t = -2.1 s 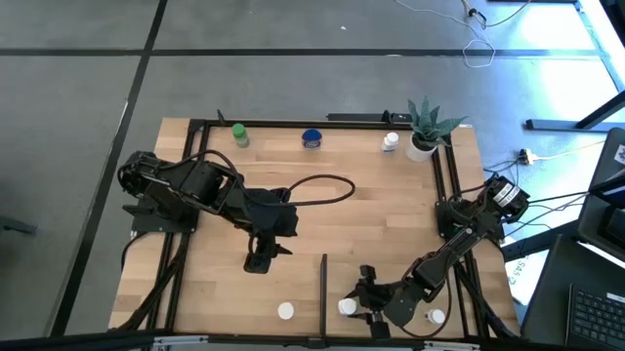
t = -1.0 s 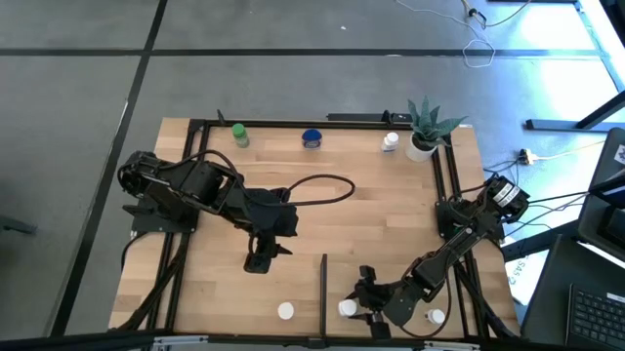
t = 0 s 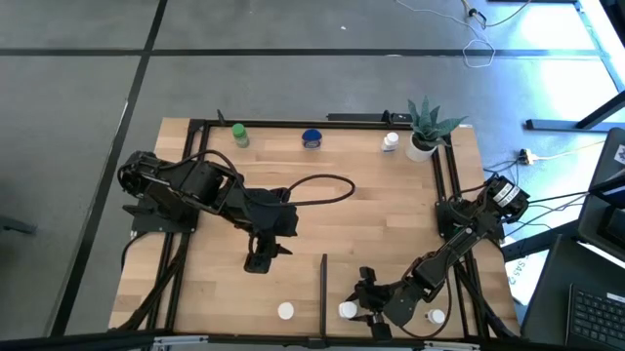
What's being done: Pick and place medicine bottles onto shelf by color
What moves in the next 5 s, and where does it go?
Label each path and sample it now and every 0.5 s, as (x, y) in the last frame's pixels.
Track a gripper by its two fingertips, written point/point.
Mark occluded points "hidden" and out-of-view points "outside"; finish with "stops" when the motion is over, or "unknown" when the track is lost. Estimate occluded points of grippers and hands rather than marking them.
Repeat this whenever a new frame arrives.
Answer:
robot's right gripper: (349, 319)/(346, 302) (349, 319)/(347, 302) (349, 320)/(346, 302) (349, 320)/(346, 302) (349, 320)/(346, 302) (349, 322)/(345, 299) (354, 316)/(350, 293) (365, 305)/(360, 282) (360, 281)/(361, 258) (355, 277)/(355, 254) (347, 235)/(351, 213)

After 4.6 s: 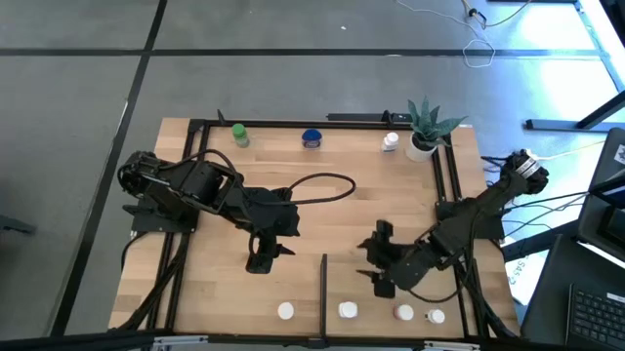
robot's left gripper: (299, 237)/(295, 254) (302, 231)/(298, 248) (288, 203)/(288, 219) (276, 164)/(280, 179) (265, 121)/(274, 133) (267, 114)/(274, 125) (288, 124)/(289, 135) (291, 127)/(292, 138) (293, 131)/(297, 140) (289, 126)/(294, 135) (294, 130)/(299, 139)
robot's right gripper: (356, 269)/(358, 247) (345, 227)/(348, 206) (337, 186)/(342, 167) (326, 166)/(331, 148) (326, 155)/(329, 139) (322, 146)/(327, 130) stops

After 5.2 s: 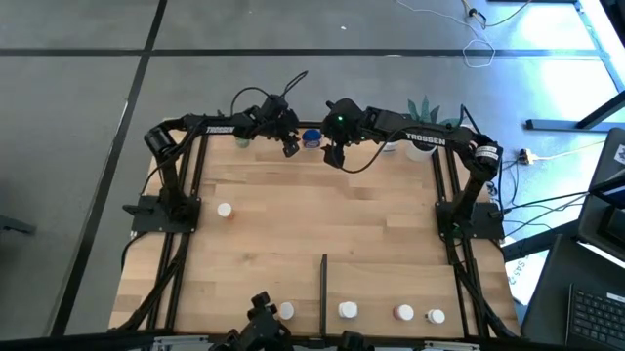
blue-lidded jar: (311, 138) (312, 138) (313, 138) (314, 139) (316, 139) (318, 139) (319, 138) (323, 138) stops
robot's left gripper: (297, 131)/(301, 140) (295, 128)/(300, 137) (295, 132)/(301, 140) (296, 130)/(301, 138) (303, 138)/(307, 146) (306, 138)/(309, 147) (306, 128)/(310, 137) (311, 126)/(316, 136) (317, 135)/(321, 145) (303, 132)/(307, 141) (300, 139)/(303, 147)

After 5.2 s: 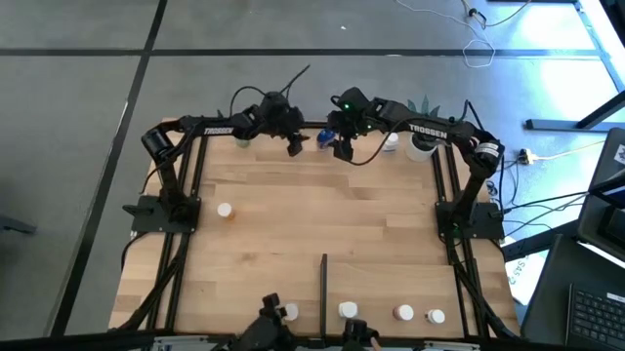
robot's left gripper: (308, 127)/(311, 137) (308, 110)/(313, 118) (309, 109)/(314, 118) (311, 119)/(316, 126) (311, 117)/(316, 125) (310, 113)/(315, 121) (311, 114)/(316, 121) (316, 123)/(319, 131) (318, 123)/(321, 132) (322, 128)/(324, 137) (311, 123)/(314, 131)

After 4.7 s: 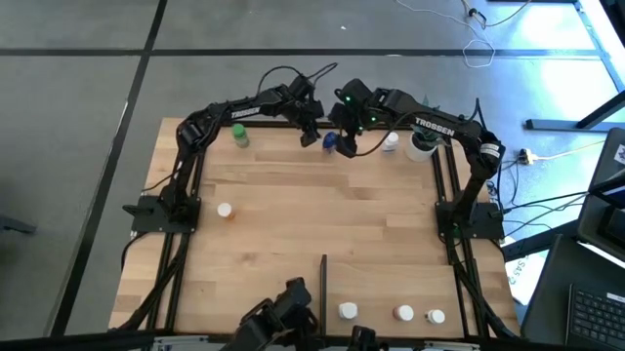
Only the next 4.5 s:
robot's left gripper: (319, 127)/(321, 136) (308, 125)/(310, 133) (303, 114)/(306, 123) (287, 128)/(288, 137) (268, 133)/(271, 143) (265, 126)/(270, 136) stops

